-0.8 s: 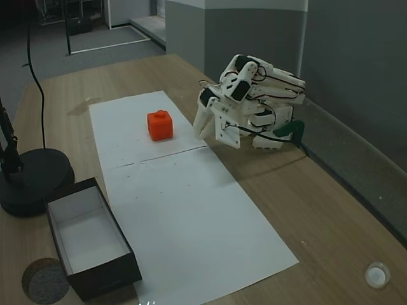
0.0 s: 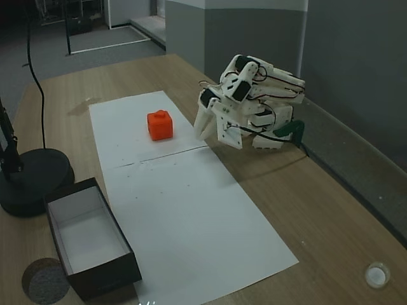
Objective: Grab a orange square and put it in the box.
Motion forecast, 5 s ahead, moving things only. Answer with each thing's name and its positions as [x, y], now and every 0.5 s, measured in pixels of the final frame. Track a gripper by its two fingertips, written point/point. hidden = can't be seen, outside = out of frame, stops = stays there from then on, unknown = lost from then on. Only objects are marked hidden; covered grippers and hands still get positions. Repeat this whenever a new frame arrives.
orange cube: [160, 125] [160, 125] [160, 125] [160, 125] [160, 125] [162, 127] [172, 91] [114, 137] [90, 168] [86, 202] [83, 233]
white robot gripper: [197, 136]/[202, 139] [163, 83]/[178, 105] [149, 82]/[176, 98] [143, 100]/[178, 108] [146, 119]/[175, 124] [152, 132]/[171, 132] [167, 91]/[189, 94] [106, 141]/[130, 144] [81, 173]/[106, 174] [89, 155]/[107, 156] [110, 106]/[119, 109]

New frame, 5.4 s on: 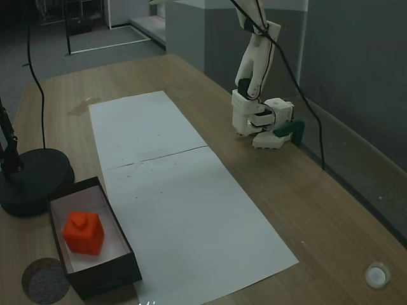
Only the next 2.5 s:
white robot gripper: [149, 3]/[151, 4] [201, 15]/[203, 19] [208, 37]/[209, 42] [202, 65]/[203, 69] [200, 106]/[203, 109] [198, 139]/[203, 141]

